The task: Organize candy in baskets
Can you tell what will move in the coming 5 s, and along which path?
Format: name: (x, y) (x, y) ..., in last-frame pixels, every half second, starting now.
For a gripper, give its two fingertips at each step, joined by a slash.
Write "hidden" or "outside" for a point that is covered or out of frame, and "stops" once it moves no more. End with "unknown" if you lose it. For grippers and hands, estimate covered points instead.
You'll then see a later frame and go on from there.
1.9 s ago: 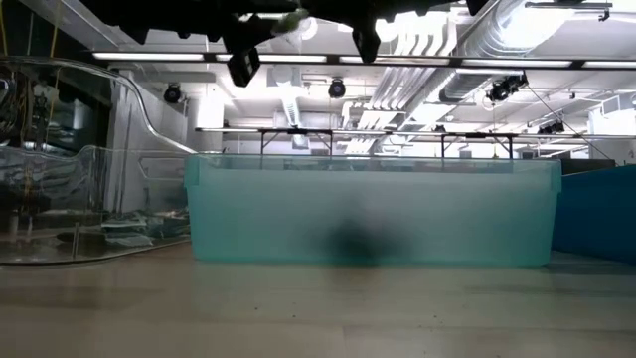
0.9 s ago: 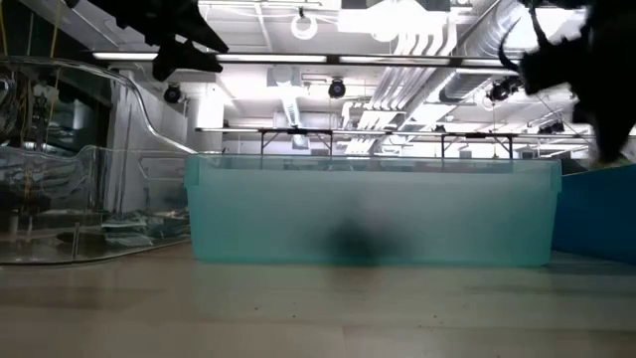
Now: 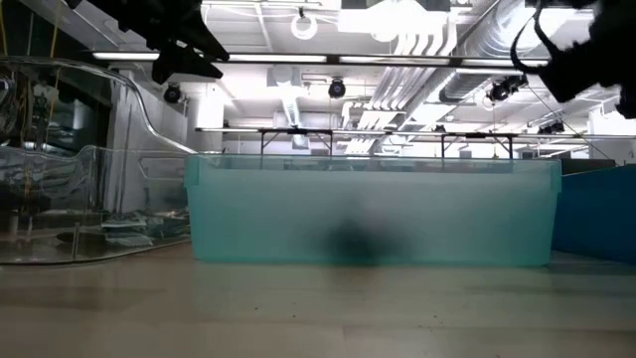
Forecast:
green wrapped candy: hidden hidden hidden hidden hidden hidden (479, 149) (419, 93) hidden hidden hidden
robot's left gripper: (222, 76)/(228, 61) (222, 76)/(228, 61) (222, 76)/(228, 61) (219, 80)/(228, 66) (220, 80)/(229, 68) (219, 81)/(228, 69) (225, 73)/(234, 60) (243, 54)/(250, 38) (291, 51)/(296, 33) (256, 68)/(263, 56) (246, 75)/(255, 64)
robot's right gripper: outside (442, 58)/(458, 75) (498, 155)/(521, 150) (532, 208)/(547, 197) (543, 228)/(567, 220) (553, 221)/(555, 220) (478, 155)/(478, 155) (412, 78)/(412, 78) (357, 24)/(357, 24) (445, 68)/(445, 68) outside

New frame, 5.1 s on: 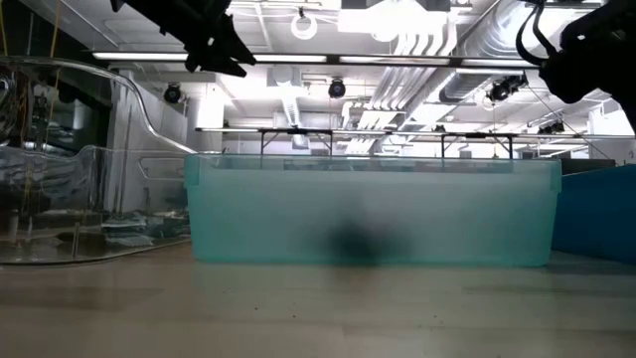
robot's right gripper: outside outside (451, 80)/(473, 96) (482, 175)/(507, 172) (485, 206)/(510, 201) (488, 225)/(517, 224) (475, 217)/(502, 220) (487, 224)/(515, 226) (491, 229)/(507, 230) (478, 231)/(479, 231) (454, 185)/(454, 185)

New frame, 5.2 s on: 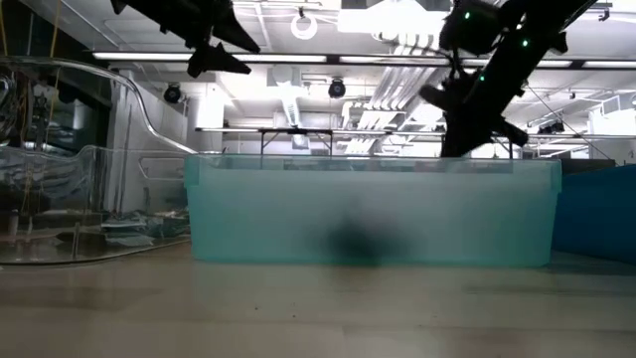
orange wrapped candy: hidden (428, 147) (448, 118) (576, 78) hidden hidden hidden hidden hidden hidden hidden
robot's left gripper: (250, 72)/(259, 53) (255, 63)/(263, 43) (256, 62)/(265, 40) (257, 58)/(263, 34) (253, 66)/(258, 43) (252, 67)/(258, 43) (252, 67)/(258, 44) (231, 102)/(246, 88) (179, 201)/(196, 201) (179, 216)/(189, 221) (181, 225)/(181, 225)
robot's right gripper: (441, 163)/(441, 163) (424, 145)/(424, 145) (434, 110)/(434, 110) (585, 67)/(586, 68) outside outside (581, 76)/(605, 99) (488, 83)/(513, 99) (482, 92)/(507, 106) stops

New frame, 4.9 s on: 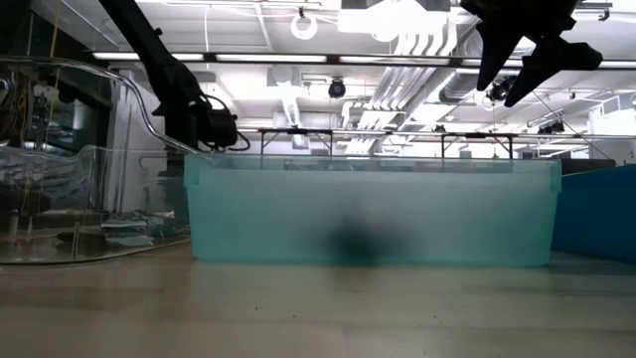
red wrapped candy: hidden hidden hidden hidden hidden hidden (284, 67) (300, 65) (316, 63) hidden hidden
robot's left gripper: (181, 225)/(183, 227) (198, 169)/(198, 169) (203, 156)/(204, 156) (172, 212)/(191, 210) (171, 231)/(196, 229) (239, 158)/(240, 158) (301, 54)/(301, 54) (319, 68)/(319, 68) (326, 59)/(326, 59) (313, 68)/(313, 66) (288, 68)/(290, 60)
robot's right gripper: (481, 92)/(507, 106) (465, 81)/(487, 98) (405, 35)/(419, 63) (417, 51)/(432, 78) (415, 54)/(431, 79) (398, 44)/(413, 68) (343, 12)/(357, 46) (325, 30)/(340, 64) (327, 39)/(338, 62) (347, 54)/(347, 55) (415, 41)/(415, 41)

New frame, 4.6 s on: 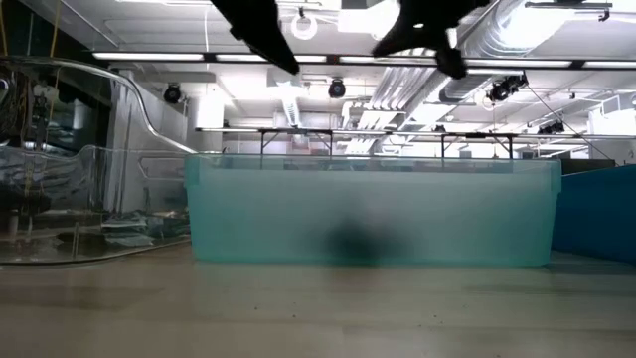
robot's left gripper: (297, 73)/(296, 70) (285, 85)/(286, 78) (257, 196)/(261, 191) (244, 227)/(245, 229) (256, 167)/(256, 167) (260, 187)/(264, 186) (252, 218)/(275, 215) (256, 220)/(281, 216) (257, 232)/(283, 228) (267, 205)/(268, 205) (292, 100)/(292, 100)
robot's right gripper: (375, 57)/(375, 57) (414, 44)/(414, 45) (411, 60)/(411, 60) (412, 61)/(412, 61) (412, 61)/(412, 61) (412, 61)/(412, 61) (412, 61)/(412, 61) (413, 62)/(413, 62) (413, 62)/(413, 62) (413, 60)/(413, 60) (376, 22)/(377, 24)

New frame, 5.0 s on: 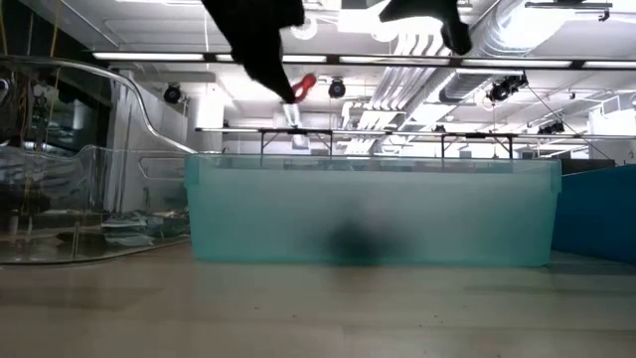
red wrapped candy: (303, 87) (324, 78) (336, 77) (347, 76) (402, 80) hidden hidden hidden hidden hidden hidden
robot's left gripper: (290, 103)/(290, 103) (316, 96)/(316, 96) (324, 96)/(324, 96) (329, 93)/(329, 93) (296, 82)/(296, 80) (265, 91)/(272, 79) (264, 94)/(274, 77) (265, 93)/(274, 77) (260, 97)/(269, 83) (258, 99)/(268, 88) (216, 136)/(230, 134)
robot's right gripper: (380, 22)/(380, 22) (339, 35)/(352, 64) (329, 53)/(344, 83) (339, 69)/(343, 76) (400, 67)/(400, 67) (604, 115)/(604, 115) outside outside outside (570, 87)/(593, 104) (523, 94)/(551, 110)

